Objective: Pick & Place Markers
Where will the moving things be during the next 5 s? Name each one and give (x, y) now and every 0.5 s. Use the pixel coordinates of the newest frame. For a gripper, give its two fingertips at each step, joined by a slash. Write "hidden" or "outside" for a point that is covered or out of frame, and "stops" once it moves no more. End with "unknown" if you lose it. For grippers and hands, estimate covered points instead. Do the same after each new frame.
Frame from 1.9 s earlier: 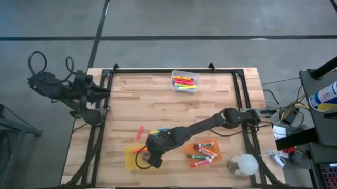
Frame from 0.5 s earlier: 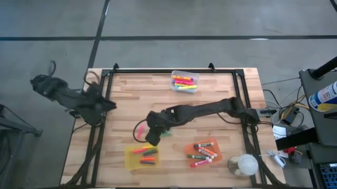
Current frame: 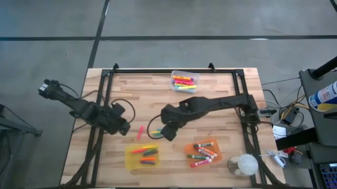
pink marker: (140, 132) (140, 132) (140, 132) hidden hidden hidden (140, 132) (140, 141) (140, 149) (140, 158) (138, 159)
robot's left gripper: (127, 120)/(129, 123) (135, 126)/(139, 128) (139, 129)/(142, 130) (139, 131)/(142, 133) (139, 131)/(142, 133) (140, 131)/(141, 131) (140, 130)/(141, 130) (139, 142)/(139, 143) (138, 153)/(139, 154) (139, 154)/(141, 159) (137, 144)/(139, 149)
robot's right gripper: (168, 127)/(171, 125) (179, 115)/(180, 112) (180, 113)/(181, 111) (179, 113)/(181, 111) (178, 113)/(180, 111) (178, 113)/(180, 111) (184, 109)/(185, 108) (184, 105)/(185, 103) (184, 105)/(186, 104) (185, 106)/(186, 104) (180, 111)/(181, 110)

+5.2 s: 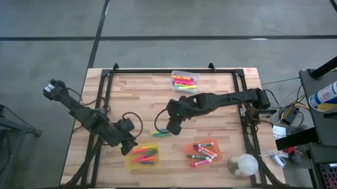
green marker: (164, 135) (164, 135) (164, 135) (164, 135) (164, 135) (164, 135) (164, 135) hidden hidden (147, 153) (147, 153)
robot's left gripper: (136, 140)/(138, 144) (131, 135)/(133, 139) stops
robot's right gripper: (170, 118)/(172, 116) (167, 130)/(168, 126) (166, 137)/(166, 132) (166, 140)/(166, 136) (168, 138)/(167, 135) (170, 137)/(169, 134) (170, 136)/(170, 135) (166, 139)/(166, 138) (155, 149)/(155, 148) (151, 155)/(151, 154) (148, 155)/(149, 149)

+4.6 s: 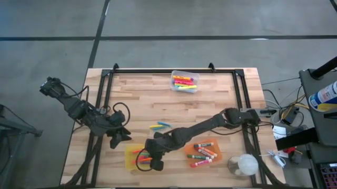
yellow marker: (156, 126) hidden hidden (156, 126) (156, 126) (156, 126) (156, 125) (156, 125) (152, 131) (144, 142) (137, 152)
teal marker: (159, 128) hidden hidden (159, 128) (159, 128) (159, 128) hidden hidden hidden hidden (157, 120)
robot's left gripper: (130, 134)/(131, 138) (131, 134)/(131, 139) (133, 128)/(134, 133) (140, 120)/(142, 125) (150, 118)/(153, 122) (150, 123)/(152, 128) (151, 124)/(152, 129) (151, 125)/(151, 127) (150, 126)/(150, 127) (141, 134)/(142, 134) (131, 153)/(131, 154)
robot's right gripper: (150, 156)/(150, 154) (150, 154)/(151, 148) (148, 145)/(150, 141) (151, 126)/(153, 123) (156, 120)/(158, 117) (158, 120)/(159, 116) (158, 119)/(159, 117) (158, 119)/(159, 117) (158, 118)/(159, 116) (158, 111)/(159, 109) (158, 106)/(159, 104)

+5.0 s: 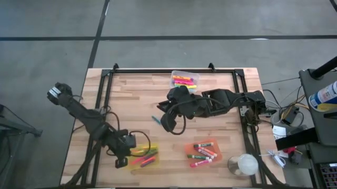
robot's left gripper: (131, 153)/(131, 154) (134, 154)/(135, 159) (130, 150)/(130, 156) (128, 148)/(128, 153) (127, 146)/(127, 151) (133, 138)/(132, 144) (144, 122)/(145, 127) (153, 116)/(153, 121) stops
robot's right gripper: (158, 106)/(159, 104) (159, 108)/(160, 107) (163, 114)/(165, 113) (165, 115)/(168, 115) (165, 113)/(169, 114) (160, 116)/(163, 116) (155, 125)/(156, 122) (154, 122)/(155, 118) (154, 124)/(155, 121) stops

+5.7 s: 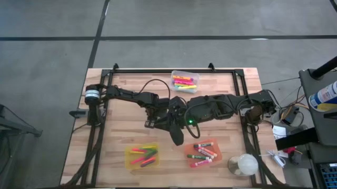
teal marker: hidden (151, 124) (145, 134) (140, 148) (142, 153) (142, 155) (140, 155) stops
robot's left gripper: (155, 118)/(154, 120) (151, 122)/(151, 123) (143, 131)/(143, 132) (136, 152)/(136, 152) (137, 153)/(136, 155) (139, 150)/(138, 156) (138, 151)/(138, 156) (145, 140)/(146, 145) (153, 121)/(156, 124) (161, 118)/(164, 120) (165, 117)/(168, 120)
robot's right gripper: (155, 126)/(155, 123) (154, 121)/(154, 119) (154, 115)/(155, 112) (154, 112)/(155, 110) (154, 110)/(155, 108) (154, 110)/(155, 108) (155, 110)/(156, 108) (158, 108)/(158, 106) (162, 109)/(163, 107) (167, 103)/(168, 101) (170, 106)/(171, 104)

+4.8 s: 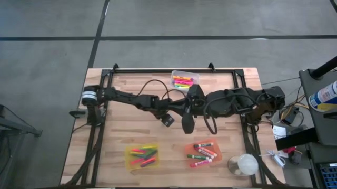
robot's left gripper: (165, 117)/(168, 120) (164, 116)/(167, 119) (163, 118)/(166, 121) (161, 119)/(162, 120) (152, 121)/(152, 122) (142, 142)/(142, 143) (140, 153)/(141, 155) (142, 151)/(142, 156) (146, 157)/(143, 163) (135, 137)/(132, 143) (137, 125)/(134, 130)
robot's right gripper: (169, 106)/(170, 104) (170, 106)/(171, 104) (170, 106)/(171, 104) (170, 106)/(171, 104) (171, 104)/(171, 102) (170, 98)/(171, 96) (169, 102)/(170, 100) (171, 104)/(172, 102) (170, 109)/(171, 108) (172, 107)/(173, 105) (184, 103)/(184, 101)

